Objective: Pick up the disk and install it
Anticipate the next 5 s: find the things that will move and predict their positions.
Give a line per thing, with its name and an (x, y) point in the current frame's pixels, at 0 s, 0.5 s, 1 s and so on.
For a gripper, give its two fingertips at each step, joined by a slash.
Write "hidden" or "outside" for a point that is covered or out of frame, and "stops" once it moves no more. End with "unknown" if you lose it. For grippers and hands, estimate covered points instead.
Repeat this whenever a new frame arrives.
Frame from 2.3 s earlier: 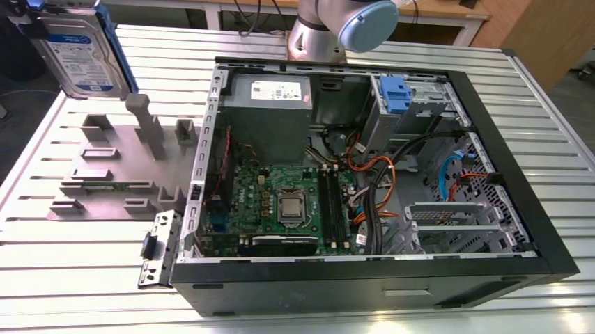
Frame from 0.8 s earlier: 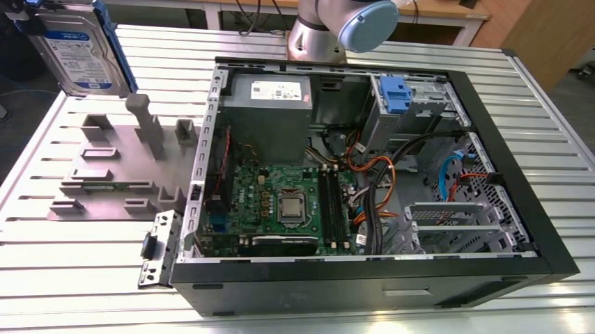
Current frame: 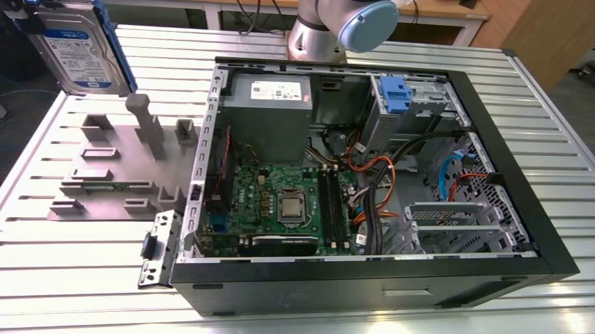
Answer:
hard disk in blue caddy: (81, 48) (80, 48) (80, 47) (80, 45) (79, 45) (78, 43) (78, 42) (78, 41) stops
gripper: (46, 21)/(37, 32) (46, 20)/(37, 31) (45, 19)/(36, 30) (45, 18)/(36, 29) (44, 17)/(35, 28) (44, 16)/(35, 27) (42, 14)/(33, 24) (42, 12)/(32, 23) (41, 12)/(32, 22) stops

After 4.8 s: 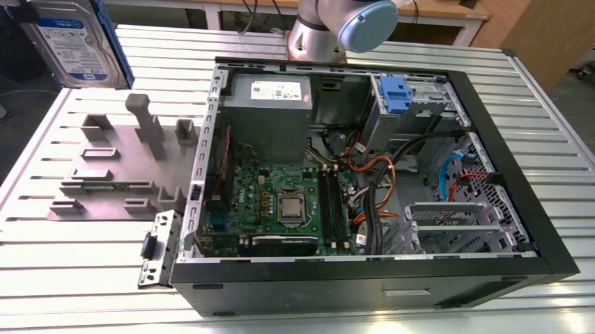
hard disk in blue caddy: (76, 38) (75, 35) (74, 33) (73, 32) (73, 31) (72, 29) (71, 27) (71, 26) stops
gripper: (40, 9)/(30, 20) (38, 6)/(28, 17) (36, 4)/(27, 14) (36, 2)/(26, 13) (35, 0)/(25, 11) outside/(24, 9) outside/(23, 8) outside/(22, 6) stops

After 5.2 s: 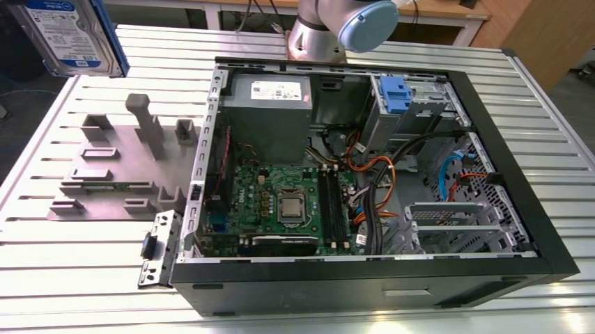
hard disk in blue caddy: (68, 21) (67, 19) (66, 18) (65, 16) (64, 13) (63, 11) (62, 10) (61, 7) (60, 5) stops
gripper: outside/(19, 2) outside/(18, 0) outside outside outside outside outside outside outside outside outside

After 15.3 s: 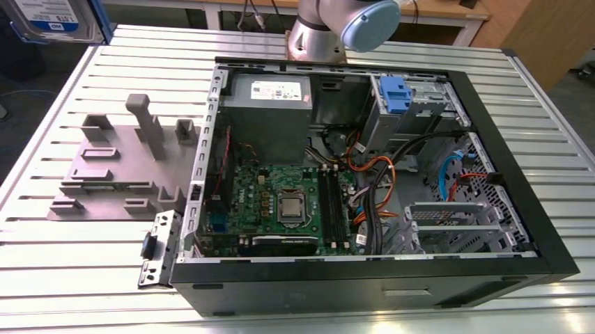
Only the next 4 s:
hard disk in blue caddy: (46, 0) (48, 0) (49, 0) (50, 0) (48, 0) (51, 0) (54, 0) (57, 0) (60, 0)

